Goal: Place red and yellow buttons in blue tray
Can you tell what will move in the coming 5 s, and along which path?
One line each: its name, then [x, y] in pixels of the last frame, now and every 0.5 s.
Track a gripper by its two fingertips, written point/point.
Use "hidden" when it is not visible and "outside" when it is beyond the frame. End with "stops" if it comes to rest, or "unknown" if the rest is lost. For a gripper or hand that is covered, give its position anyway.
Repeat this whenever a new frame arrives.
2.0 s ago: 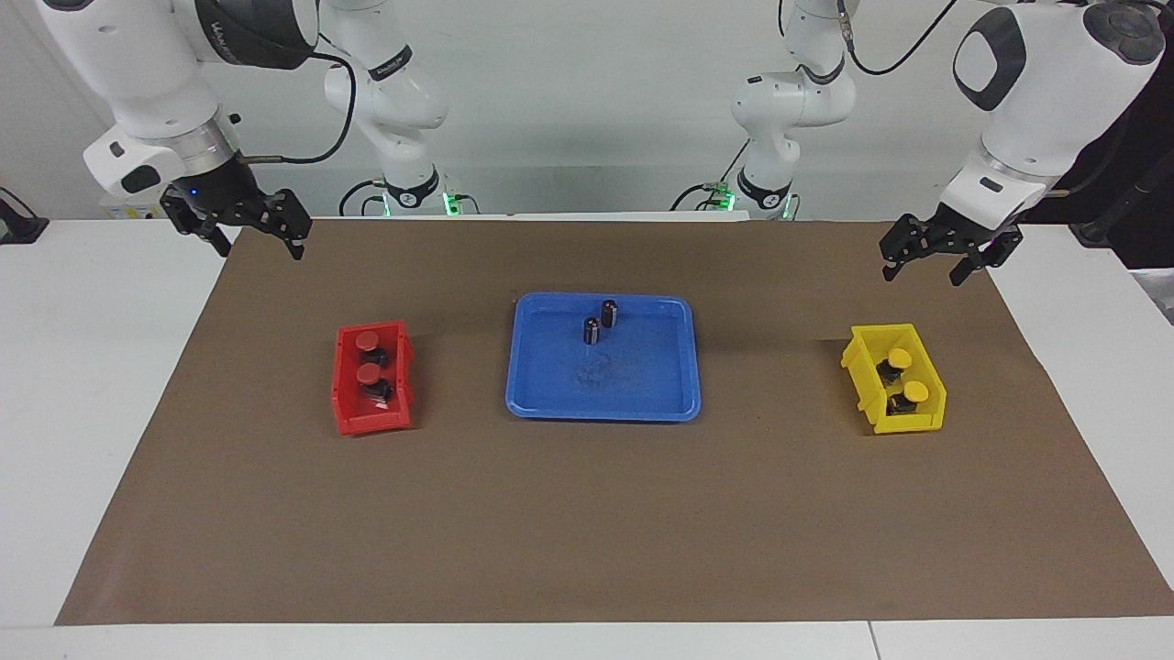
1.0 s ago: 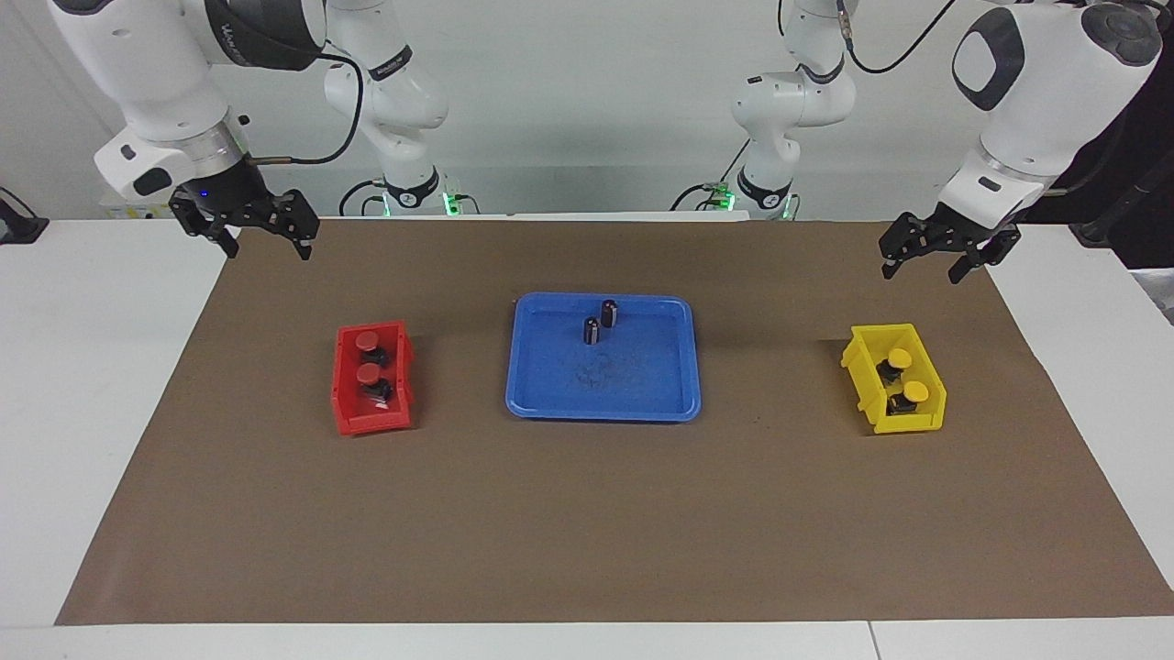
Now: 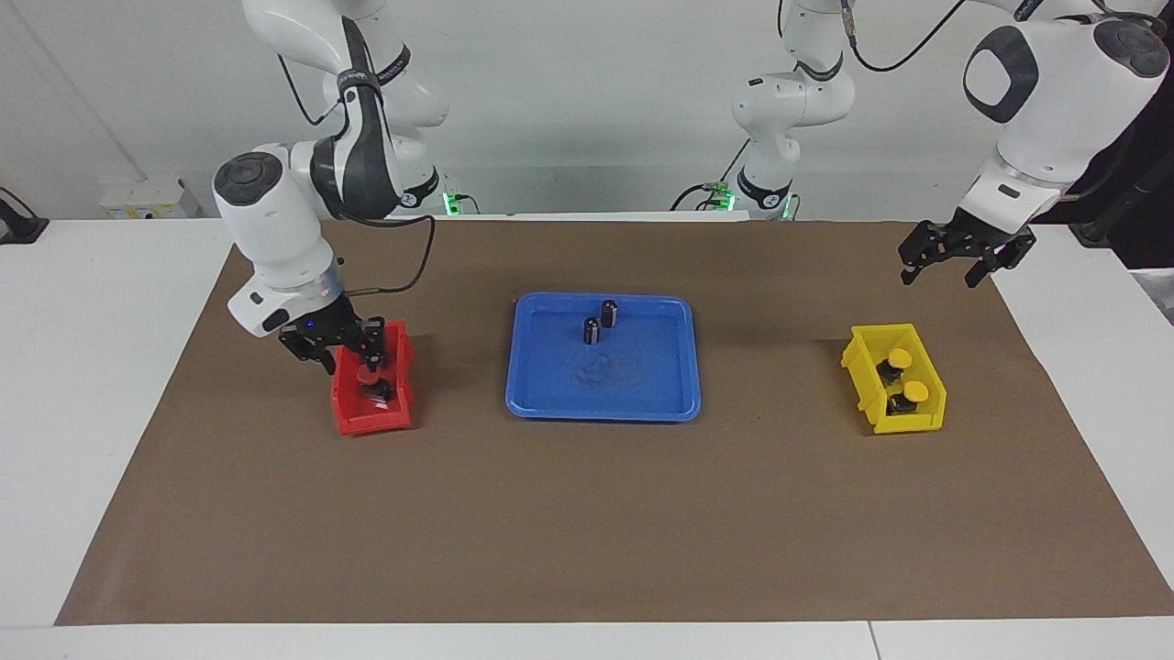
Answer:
red push button: [372, 383] [372, 383] [372, 383] [372, 383] [372, 383] [374, 377] [470, 367] [574, 358] [580, 366] stops
yellow push button: [908, 398] [908, 398] [908, 398] [908, 398] [908, 398] [908, 398] [908, 398] [909, 398] [922, 391] [933, 376] [725, 370]
robot's left gripper: [911, 280]/[970, 282] [906, 298]/[964, 299] [893, 328]/[948, 329] [889, 363]/[943, 363] [888, 384]/[938, 384] [903, 388]/[941, 387] [899, 396]/[936, 395] [904, 399]/[926, 398] [925, 386]/[948, 385] [910, 376]/[934, 375] [708, 367]/[732, 366]
robot's right gripper: [331, 369]/[370, 367] [343, 376]/[379, 375] [347, 374]/[382, 372] [352, 375]/[385, 374] [357, 379]/[384, 378] [352, 375]/[376, 373] [450, 363]/[476, 365] [563, 353]/[586, 356] [569, 363]/[595, 366] [483, 357]/[528, 364] [343, 338]/[388, 339]

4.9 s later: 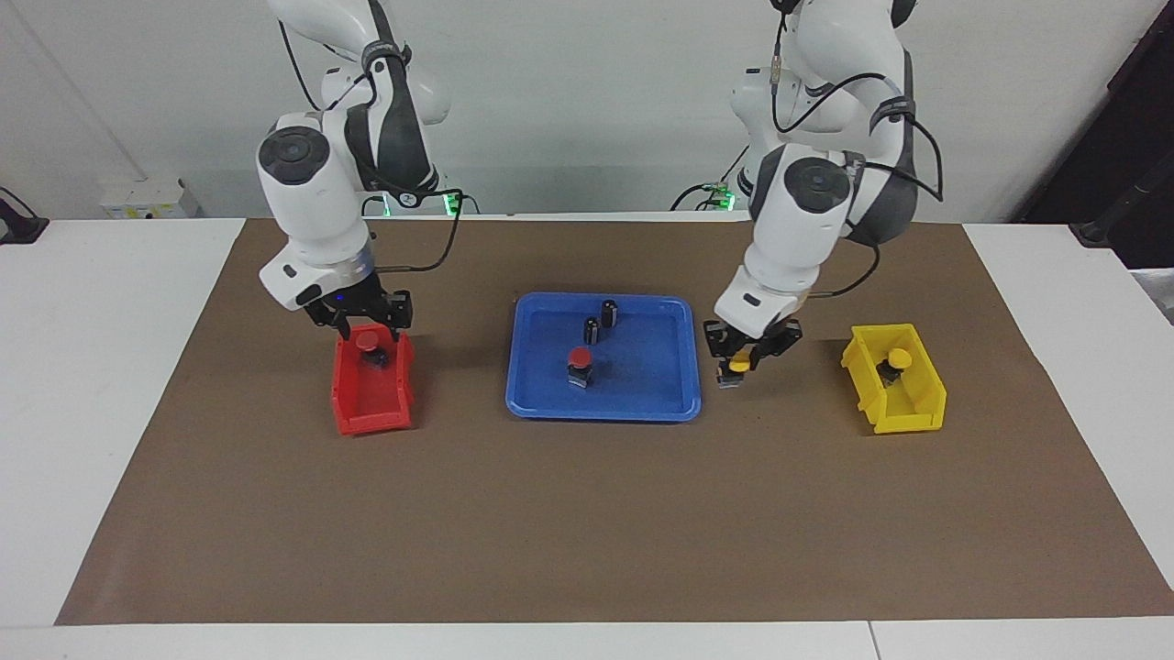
red push button: [371, 348] [371, 348] [371, 348] [371, 348] [371, 348] [371, 348] [368, 347] [402, 343] [515, 343] [531, 348] [534, 355]
yellow push button: [734, 370] [654, 365] [633, 372] stops
robot's left gripper: [724, 368]/[748, 367] [641, 363]/[664, 365] [623, 374]/[645, 375] [636, 354]/[686, 354] [775, 312]/[831, 309] [891, 316]/[946, 318] [896, 344]/[933, 344] [895, 365]/[929, 362] [884, 376]/[915, 372] [880, 373]/[912, 369] [889, 373]/[909, 370]
robot's right gripper: [349, 337]/[395, 339] [337, 347]/[373, 347] [344, 346]/[377, 345] [352, 343]/[384, 342] [349, 345]/[381, 342] [350, 345]/[379, 342] [354, 345]/[377, 343] [342, 331]/[367, 328] [491, 332]/[516, 333] [521, 342]/[544, 343] [522, 348]/[544, 349]

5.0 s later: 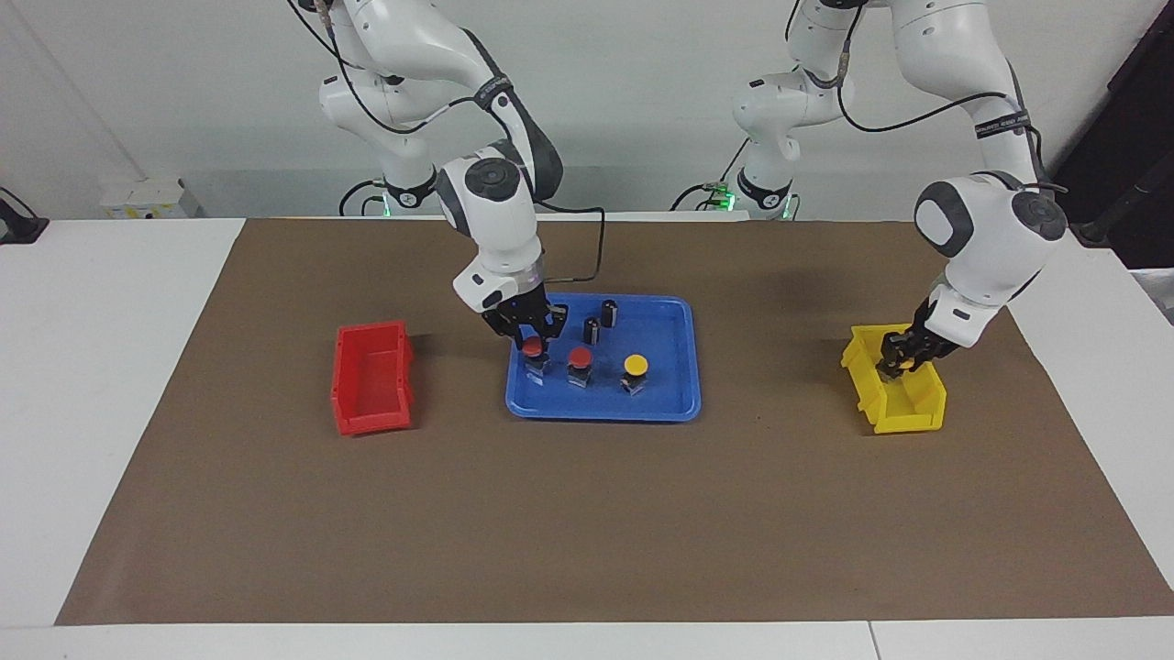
yellow push button: [895, 365] [873, 346] [725, 346] [668, 365] stops
robot's left gripper: [890, 372]/[910, 370] [881, 354]/[902, 351] [698, 357]/[719, 354] [654, 375]/[674, 372] [657, 384]/[676, 381] [658, 384]/[677, 381] [663, 385]/[683, 382] [652, 378]/[695, 371] [692, 325]/[742, 317] [821, 297]/[877, 297] [907, 275]/[966, 278]
robot's right gripper: [522, 348]/[544, 349] [503, 345]/[549, 348] [375, 308]/[431, 324] [255, 244]/[318, 258] [198, 243]/[262, 252] [204, 242]/[269, 249] [203, 242]/[268, 250] [203, 244]/[268, 251] [204, 244]/[269, 251] [212, 245]/[277, 251] [215, 246]/[280, 251]

